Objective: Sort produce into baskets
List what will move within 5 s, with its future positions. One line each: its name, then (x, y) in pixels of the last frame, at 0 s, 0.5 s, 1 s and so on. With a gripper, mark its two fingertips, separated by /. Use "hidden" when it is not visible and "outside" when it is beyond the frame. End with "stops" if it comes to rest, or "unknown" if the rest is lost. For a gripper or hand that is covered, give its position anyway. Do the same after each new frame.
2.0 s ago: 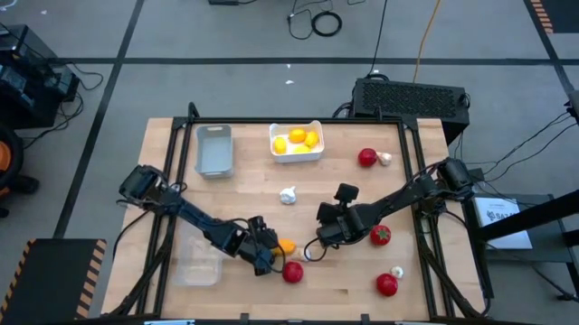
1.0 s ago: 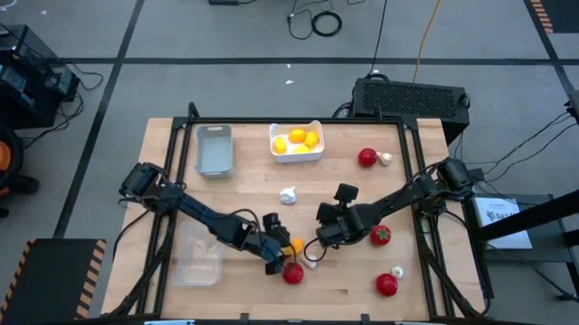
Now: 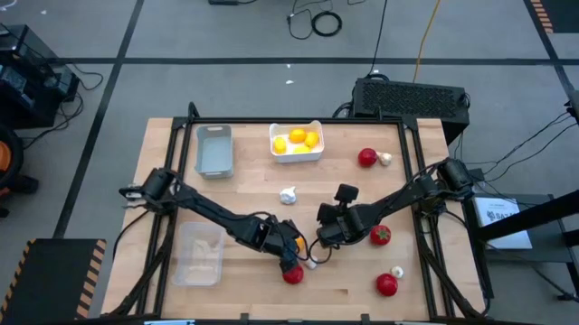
orange-yellow lemon: (295, 244) (298, 241) (299, 242) (299, 243) (286, 206) (286, 144) (287, 143) (288, 150) stops
robot's left gripper: (289, 237)/(296, 252) (292, 230)/(298, 246) (296, 229)/(300, 247) (296, 233)/(299, 245) (282, 197)/(288, 209) (280, 141)/(287, 150) (278, 136)/(286, 144) (277, 128)/(288, 140) (263, 111)/(274, 126) (261, 123)/(270, 138) (261, 119)/(270, 135)
robot's right gripper: (330, 214)/(335, 198) (330, 214)/(335, 198) (330, 214)/(335, 198) (330, 214)/(335, 198) (330, 214)/(335, 198) (326, 214)/(331, 198) (326, 209)/(330, 193) (323, 205)/(328, 189) (336, 174)/(341, 158) (354, 146)/(365, 132) (362, 131)/(375, 119)

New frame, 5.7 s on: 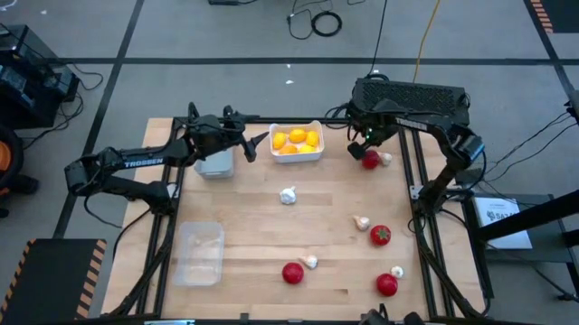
red tomato: (370, 159) (373, 162) (373, 162) (373, 162) (371, 161) (331, 144) (282, 128) (242, 137) (220, 146) (209, 164) (211, 164)
robot's left gripper: (259, 117)/(268, 132) (259, 117)/(268, 133) (259, 119)/(268, 134) (259, 119)/(268, 135) (258, 118)/(267, 134) (235, 110)/(247, 125) (196, 99)/(215, 105) (179, 99)/(198, 101) (177, 99)/(197, 101) (179, 98)/(199, 101) (188, 98)/(207, 103)
robot's right gripper: (362, 155)/(379, 142) (363, 161)/(381, 150) (363, 166)/(381, 155) (364, 172)/(381, 161) (365, 170)/(378, 161) (343, 158)/(355, 145) (270, 135)/(280, 121) (232, 144)/(241, 130) (212, 150)/(220, 135) (212, 153)/(221, 136) (252, 171)/(256, 151)

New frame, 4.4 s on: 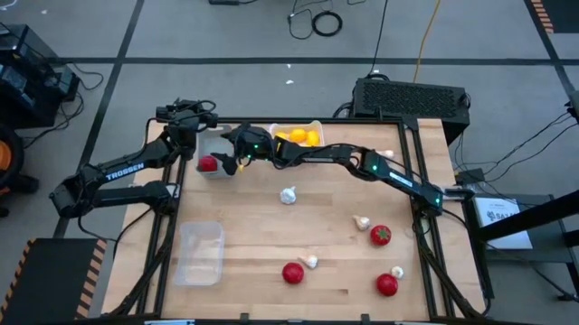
red tomato with green stem: (380, 235) (380, 235) (380, 235) (380, 235) (380, 235) (380, 235) (381, 235) (379, 236) (379, 239) (364, 237) (299, 200)
robot's left gripper: (179, 99)/(199, 101) (184, 98)/(203, 102) (198, 99)/(216, 106) (239, 115)/(247, 131) (250, 130)/(255, 147) (252, 138)/(255, 156) (250, 142)/(253, 160) (249, 144)/(252, 162) (249, 145)/(252, 162) (249, 145)/(252, 163) (215, 114)/(230, 126)
robot's right gripper: (211, 152)/(221, 135) (236, 163)/(241, 144) (307, 186)/(319, 167) (346, 230)/(363, 215) (370, 241)/(388, 226) (376, 242)/(393, 225) (376, 242)/(393, 225) (372, 244)/(388, 229) (374, 244)/(386, 234) (364, 244)/(377, 233) (294, 202)/(304, 189)

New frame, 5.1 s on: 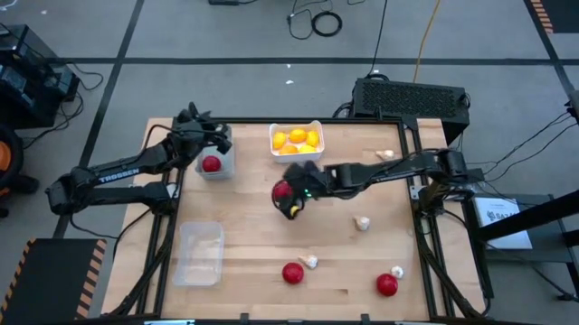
red tomato with green stem: (283, 190) (255, 172) (230, 158) (218, 150) (218, 148) (220, 150) (220, 151) (210, 147) (214, 147) stops
robot's left gripper: (211, 112)/(226, 123) (199, 107)/(216, 116) (192, 101)/(210, 107) (189, 101)/(207, 107) (188, 101)/(206, 108) (188, 104)/(206, 110) (188, 105)/(206, 112) (206, 111)/(221, 121) (247, 141)/(250, 157) (266, 168)/(262, 188) (266, 180)/(260, 200)
robot's right gripper: (277, 197)/(287, 184) (245, 176)/(252, 161) (227, 160)/(235, 146) (211, 153)/(219, 139) (212, 150)/(220, 136) (212, 150)/(221, 136) (210, 149)/(222, 131) (251, 181)/(261, 163) (296, 234)/(308, 213) (310, 278)/(329, 260) (335, 309)/(357, 293)

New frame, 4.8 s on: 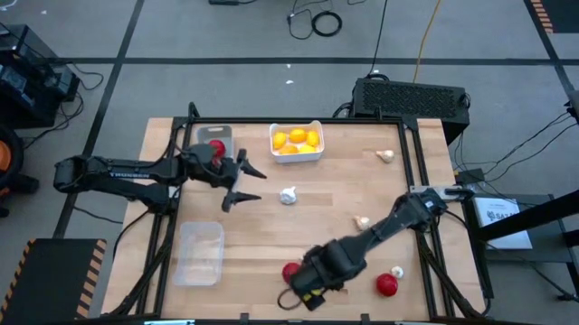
robot's left gripper: (266, 178)/(261, 198) (266, 180)/(260, 200) (266, 182)/(260, 201) (266, 181)/(260, 201) (267, 185)/(260, 203) (266, 198)/(257, 217) (266, 195)/(259, 215) (265, 172)/(263, 191) (265, 169)/(263, 189) (254, 158)/(254, 178) (248, 158)/(246, 179)
robot's right gripper: (322, 297)/(344, 280) (349, 307)/(369, 289) (361, 282)/(379, 263) (367, 281)/(389, 267) (364, 283)/(384, 268) (365, 285)/(384, 268) (366, 285)/(384, 268) (366, 285)/(384, 267) (373, 284)/(391, 267) (378, 287)/(397, 270) (383, 289)/(401, 271)

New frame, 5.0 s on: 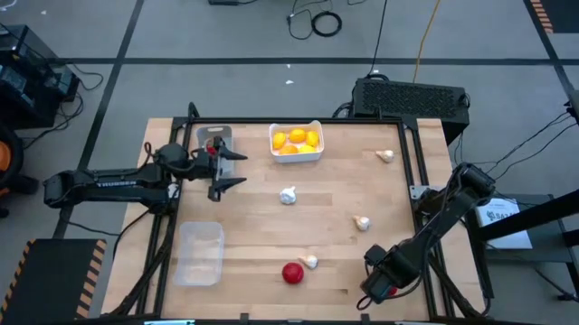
red tomato: (386, 284) (386, 284) (386, 284) (388, 285) (389, 286) (389, 286) (388, 287) (387, 288) (375, 293) (354, 289) (326, 259)
robot's right gripper: (383, 289)/(401, 271) (382, 299)/(400, 283) (383, 293)/(404, 281) (378, 290)/(399, 280) (376, 290)/(398, 281) (377, 290)/(398, 281) (377, 292)/(398, 283) (379, 292)/(396, 284) (370, 297)/(387, 289) (346, 298)/(360, 291) (324, 275)/(333, 266)

